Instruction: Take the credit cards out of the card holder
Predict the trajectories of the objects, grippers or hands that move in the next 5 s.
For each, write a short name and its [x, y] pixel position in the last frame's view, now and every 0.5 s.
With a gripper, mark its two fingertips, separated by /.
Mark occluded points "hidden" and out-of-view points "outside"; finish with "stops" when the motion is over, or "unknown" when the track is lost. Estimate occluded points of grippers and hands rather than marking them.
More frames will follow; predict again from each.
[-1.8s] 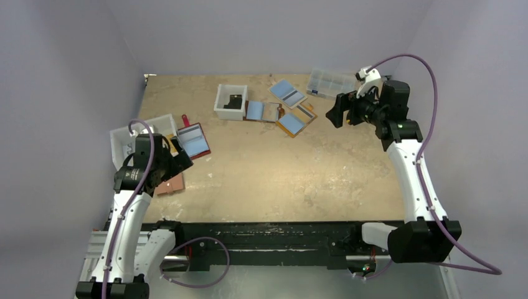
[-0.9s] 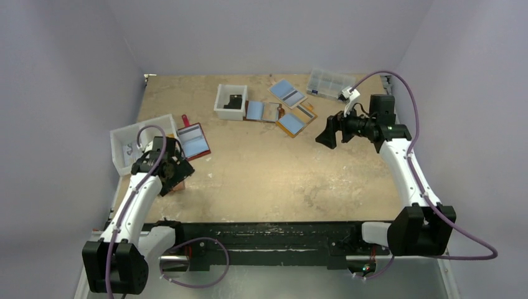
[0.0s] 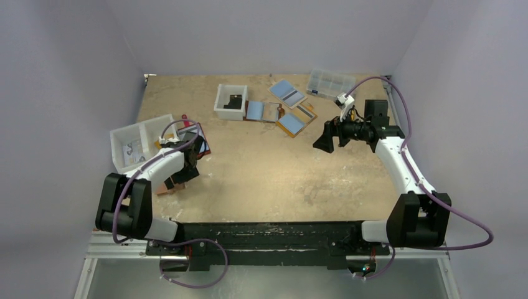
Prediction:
brown leather card holder: [170, 183] [166, 185] [218, 185] [262, 176] [280, 172] [280, 172] [280, 172] [280, 172] [281, 174] [284, 177] [287, 179]
robot's left gripper: [169, 187]/[186, 180] [177, 182]/[178, 181] [226, 183]/[227, 182] [288, 167]/[299, 165] [247, 166]/[265, 163] [248, 179]/[262, 173] [252, 182]/[264, 176] [259, 181]/[270, 175] [260, 182]/[272, 176] [257, 184]/[269, 176] [265, 182]/[273, 173]
robot's right gripper: [313, 144]/[327, 133] [313, 144]/[326, 133] [315, 145]/[328, 133] [318, 153]/[332, 140] [307, 178]/[307, 156] [278, 174]/[279, 166] [279, 173]/[281, 166] [280, 175]/[281, 171] [281, 174]/[281, 174] [285, 177]/[285, 177] [287, 177]/[287, 177]

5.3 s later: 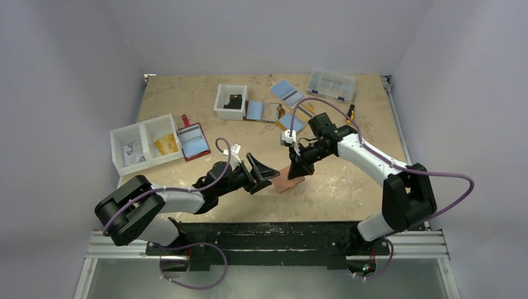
robot's left gripper: [271, 182]/[279, 172] [272, 184]/[282, 174] [269, 186]/[280, 176] [264, 184]/[280, 177] [265, 187]/[280, 185] [272, 186]/[284, 184] [274, 187]/[286, 184] [273, 190]/[286, 186] [259, 185]/[274, 180] [261, 188]/[278, 186] [277, 188]/[278, 188]
robot's right gripper: [288, 177]/[288, 176] [289, 176]/[289, 176] [289, 175]/[289, 175] [295, 180]/[295, 174] [299, 191]/[294, 177] [296, 189]/[291, 180] [294, 189]/[294, 188] [293, 183]/[292, 183] [296, 179]/[296, 178] stops

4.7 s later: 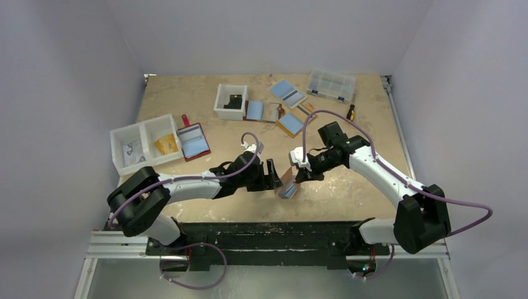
brown leather card holder: [288, 183] [285, 176] [278, 164] [279, 164] [284, 169] [287, 170] [290, 173] [291, 174] [292, 175] stops
robot's left gripper: [266, 186]/[282, 184] [272, 180]/[273, 180] [265, 173]/[266, 173] [273, 167]/[274, 168] [278, 172]/[279, 173] [284, 174]/[285, 174] [285, 176]/[286, 177] [286, 177]/[287, 178] [287, 179]/[288, 180] stops
robot's right gripper: [296, 181]/[296, 180] [302, 186]/[302, 186] [305, 198]/[301, 189] [296, 173]/[292, 156] [295, 167]/[291, 150] [296, 169]/[292, 151] [300, 167]/[296, 148] [302, 169]/[297, 149] stops

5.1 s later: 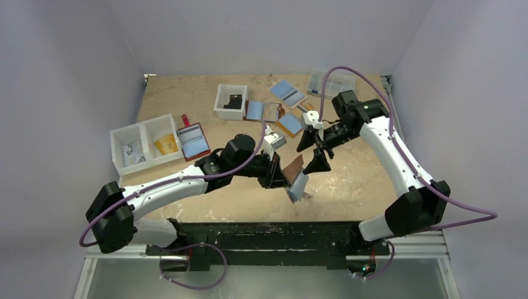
brown leather card holder: [295, 178] [296, 180] [298, 184] [303, 158] [304, 146] [303, 147] [304, 151] [292, 174] [291, 193] [294, 191] [291, 187]
robot's left gripper: [290, 183]/[290, 184] [291, 185]/[291, 186] [287, 184]/[288, 184] [257, 167]/[273, 179] [271, 158]/[286, 173] [285, 156]/[294, 168] [291, 168]/[291, 169] [277, 192]/[278, 192] [278, 203]/[279, 203] [282, 202]/[283, 201] [285, 197]/[286, 196]
robot's right gripper: [303, 172]/[298, 150] [300, 176]/[292, 155] [294, 172]/[293, 172] [303, 148]/[303, 147] [307, 133]/[307, 132] [307, 134]/[307, 134] [307, 136]/[307, 135] [311, 152]/[316, 143] [300, 187]/[297, 171] [305, 205]/[299, 182] [300, 206]/[297, 182]

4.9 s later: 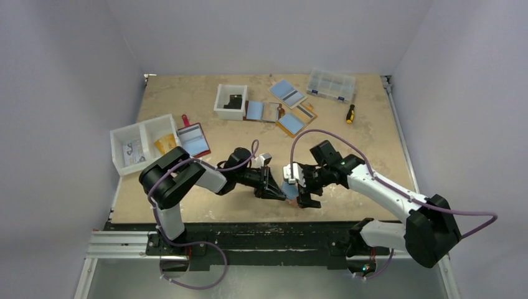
brown leather card holder: [292, 188] [286, 183] [281, 184] [282, 184] [280, 185] [277, 185] [276, 182] [275, 178] [274, 173] [275, 157] [276, 152]
robot's left gripper: [285, 197]/[286, 196] [284, 198]/[285, 196] [280, 205]/[282, 202] [278, 208]/[281, 203] [273, 190]/[279, 187] [228, 176]/[246, 169] [228, 188]/[243, 179] [246, 196]/[261, 191] [254, 193]/[267, 187] [256, 186]/[267, 176] [257, 181]/[269, 171]
robot's right gripper: [300, 207]/[297, 183] [298, 200]/[298, 183] [297, 190]/[297, 185] [292, 186]/[292, 183] [296, 194]/[288, 173] [295, 194]/[282, 176] [293, 195]/[284, 182] [287, 191]/[285, 184] [282, 175]/[282, 174] [281, 160]/[281, 159] [285, 141]/[285, 140]

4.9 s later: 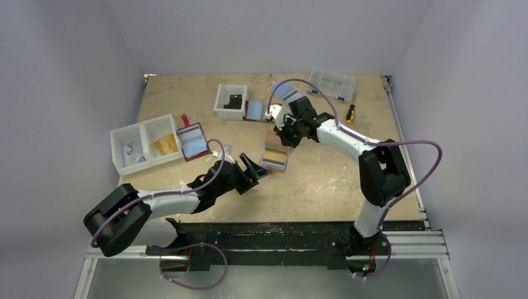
brown leather card holder: [276, 152] [276, 152] [278, 153] [277, 154] [277, 154] [274, 163] [271, 181] [268, 192] [266, 197] stops
robot's left gripper: [257, 181]/[269, 171] [254, 181]/[267, 172] [258, 167]/[273, 157] [257, 172]/[269, 163] [265, 170]/[266, 169] [266, 161]/[267, 161] [254, 185]/[256, 185] [238, 204]/[240, 203] [230, 182]/[246, 177] [231, 177]/[244, 173] [233, 168]/[250, 162]
robot's right gripper: [284, 143]/[284, 143] [286, 143]/[291, 138] [286, 147]/[289, 144] [285, 152]/[288, 149] [285, 152]/[288, 149] [281, 163]/[282, 147] [276, 176]/[280, 164] [278, 172]/[279, 170] [276, 189]/[277, 187] [270, 187]/[269, 183] [302, 163]/[304, 146]

